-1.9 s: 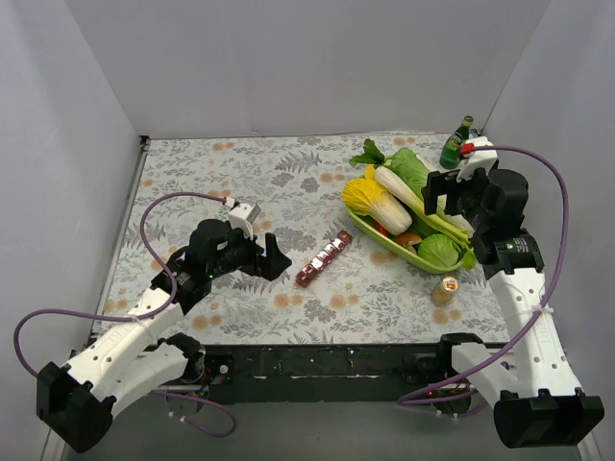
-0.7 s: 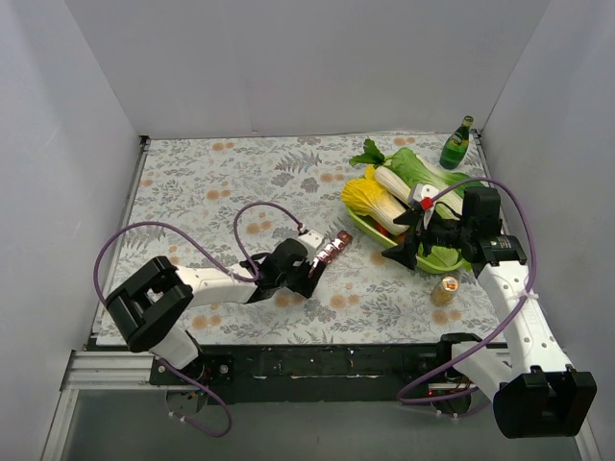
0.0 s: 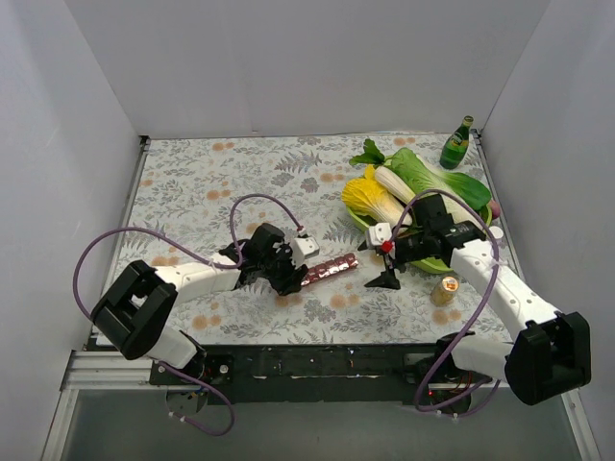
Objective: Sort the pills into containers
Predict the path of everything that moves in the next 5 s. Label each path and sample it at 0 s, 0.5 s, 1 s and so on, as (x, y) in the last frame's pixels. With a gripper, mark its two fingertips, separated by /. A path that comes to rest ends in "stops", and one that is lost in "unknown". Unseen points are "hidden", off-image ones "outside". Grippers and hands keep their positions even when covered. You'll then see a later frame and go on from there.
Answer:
dark red weekly pill organizer: (322, 272) (324, 286) (323, 287) (324, 286) (325, 287) (325, 286) (325, 284) stops
robot's left gripper: (295, 279)/(301, 290) (299, 290)/(303, 300) (299, 289)/(303, 300) (296, 289)/(301, 300) (294, 291)/(299, 301) (296, 290)/(300, 301) (294, 288)/(299, 299) (295, 288)/(300, 299) (294, 284)/(300, 297) (291, 273)/(303, 292) (315, 278)/(316, 279)
robot's right gripper: (364, 285)/(358, 251) (343, 299)/(335, 267) (332, 305)/(325, 276) (327, 298)/(322, 278) (324, 294)/(321, 280) (324, 292)/(323, 280) (322, 285)/(323, 273) (318, 268)/(321, 259) (318, 264)/(324, 251) (328, 257)/(331, 238) (335, 262)/(339, 244)

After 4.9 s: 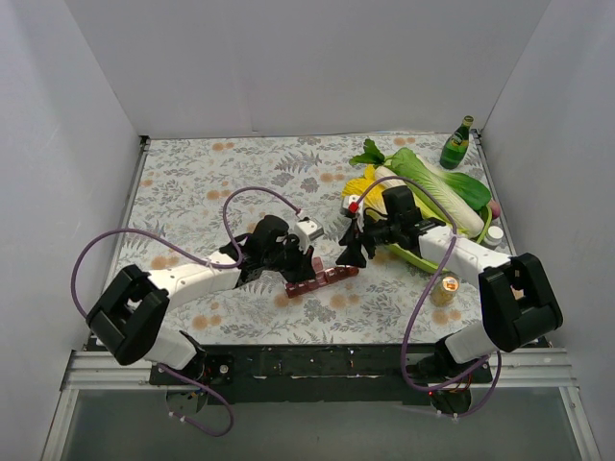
dark red weekly pill organizer: (323, 279) (323, 279) (321, 267) (320, 261) stops
white pill bottle with dark label: (490, 240) (490, 240) (490, 240) (490, 240) hidden (490, 240) (490, 240) (490, 240) (495, 237) (441, 218) (356, 256)
white bottle cap: (495, 233) (495, 233) (495, 233) (495, 233) hidden (495, 233) hidden hidden hidden (429, 206) (363, 246)
robot's left gripper: (315, 276)/(316, 277) (315, 281)/(316, 282) (311, 289)/(312, 290) (298, 255)/(312, 266) (274, 234)/(297, 252) (254, 237)/(283, 255) (254, 241)/(283, 259) (254, 241)/(283, 259) (254, 241)/(283, 258) (261, 236)/(288, 257) (277, 249)/(295, 278)
robot's right gripper: (335, 262)/(339, 244) (336, 263)/(340, 246) (336, 263)/(340, 246) (339, 263)/(343, 244) (363, 237)/(367, 211) (480, 220)/(509, 206) (499, 235)/(525, 224) (486, 236)/(502, 228) (487, 238)/(499, 232) (455, 211)/(467, 199) (345, 258)/(346, 246)

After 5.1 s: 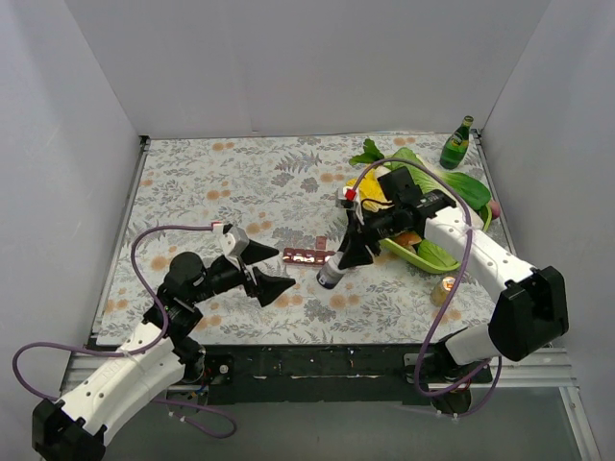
white pill bottle with dark label: (332, 271) (326, 278) (324, 278) (322, 279) (322, 279) (322, 279) (323, 281) (324, 284) (326, 288) (318, 288) (315, 286)
white bottle cap: (340, 260) (334, 268) (332, 267) (332, 268) (332, 268) (332, 268) (333, 271) (336, 275) (338, 280) (330, 280) (326, 278)
robot's left gripper: (279, 252)/(296, 280) (295, 265)/(311, 291) (307, 269)/(326, 298) (322, 270)/(333, 288) (324, 272)/(334, 288) (323, 272)/(335, 289) (325, 279)/(334, 295) (324, 289)/(330, 306) (326, 289)/(332, 306) (320, 287)/(327, 304) (318, 281)/(326, 298)
robot's right gripper: (338, 266)/(337, 254) (333, 272)/(333, 262) (333, 269)/(333, 260) (331, 269)/(331, 262) (333, 270)/(333, 263) (333, 269)/(332, 262) (335, 276)/(333, 268) (335, 291)/(328, 276) (338, 292)/(330, 275) (328, 280)/(327, 260) (325, 282)/(326, 273)

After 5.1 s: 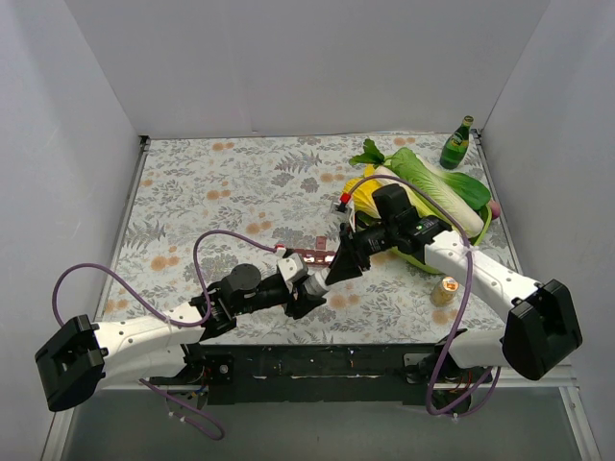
white pill bottle with dark label: (314, 285) (317, 291) (311, 288) (308, 282) (307, 282) (309, 287) (311, 295) (310, 291) (308, 287) (310, 292) (314, 300)
white bottle cap: (325, 278) (328, 283) (322, 280) (317, 274) (317, 273) (318, 279) (320, 287) (320, 283) (318, 280) (319, 285) (323, 292)
robot's left gripper: (318, 282)/(326, 298) (319, 290)/(325, 308) (313, 285)/(320, 303) (309, 279)/(318, 295) (309, 277)/(319, 293) (312, 277)/(321, 293) (315, 293)/(320, 311) (311, 290)/(318, 308) (311, 282)/(320, 298) (312, 283)/(320, 300) (315, 301)/(319, 319)
robot's right gripper: (325, 279)/(326, 274) (328, 293)/(321, 280) (336, 288)/(327, 256) (336, 276)/(334, 263) (321, 276)/(324, 268) (318, 273)/(320, 269) (323, 299)/(314, 285) (320, 284)/(316, 259) (316, 282)/(323, 269) (317, 285)/(318, 275) (325, 304)/(315, 291)

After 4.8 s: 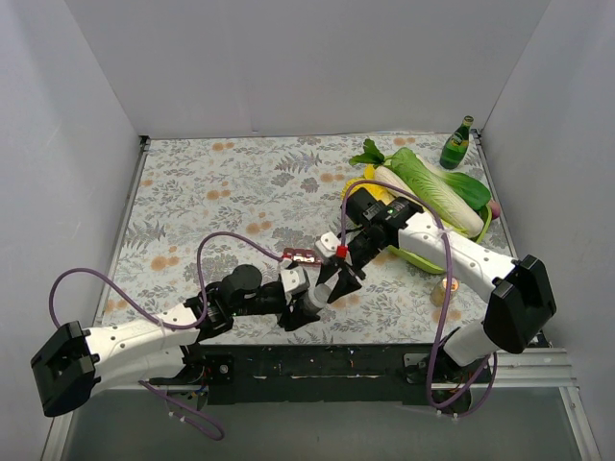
robot's left gripper: (315, 298)/(320, 316) (316, 298)/(321, 316) (315, 299)/(320, 317) (314, 292)/(320, 309) (311, 289)/(319, 305) (310, 287)/(319, 303) (310, 291)/(317, 308) (309, 291)/(315, 309) (310, 290)/(316, 309) (314, 310)/(317, 329) (306, 294)/(311, 313)
robot's right gripper: (326, 302)/(316, 289) (327, 300)/(317, 286) (327, 303)/(317, 290) (325, 303)/(316, 276) (313, 288)/(314, 272) (312, 285)/(315, 274) (316, 292)/(312, 280) (318, 293)/(309, 278) (322, 293)/(311, 278) (326, 285)/(315, 272) (367, 293)/(366, 279)

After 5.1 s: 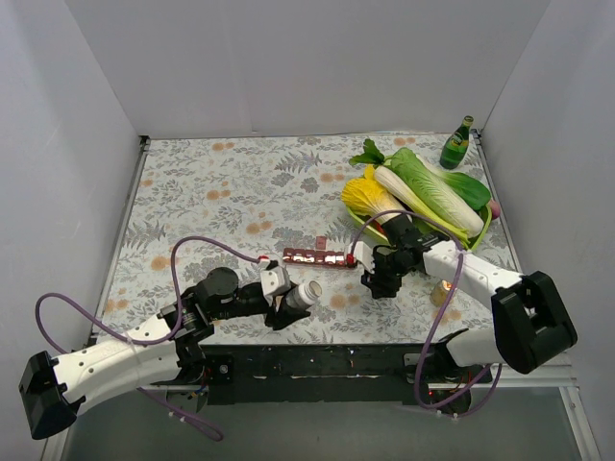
dark red weekly pill organizer: (320, 257) (320, 257) (320, 257) (320, 257) (320, 257) (320, 257) (318, 261) (315, 270) (312, 276) stops
white pill bottle with dark label: (302, 297) (296, 268) (227, 147) (240, 161) (269, 227) (269, 248) (270, 261) (274, 270) (282, 275) (291, 268) (293, 266)
robot's left gripper: (306, 293)/(311, 312) (300, 265)/(311, 279) (236, 148)/(248, 153) (246, 154)/(257, 173) (278, 218)/(286, 238) (272, 247)/(280, 265) (271, 253)/(278, 272) (273, 261)/(279, 280) (283, 272)/(287, 289) stops
robot's right gripper: (372, 296)/(373, 283) (372, 302)/(376, 277) (369, 277)/(375, 251) (371, 277)/(377, 251) (362, 287)/(356, 255) (346, 273)/(340, 246) (336, 267)/(333, 253) (333, 279)/(328, 265) (341, 278)/(333, 249) (364, 266)/(364, 236) (371, 259)/(374, 230)

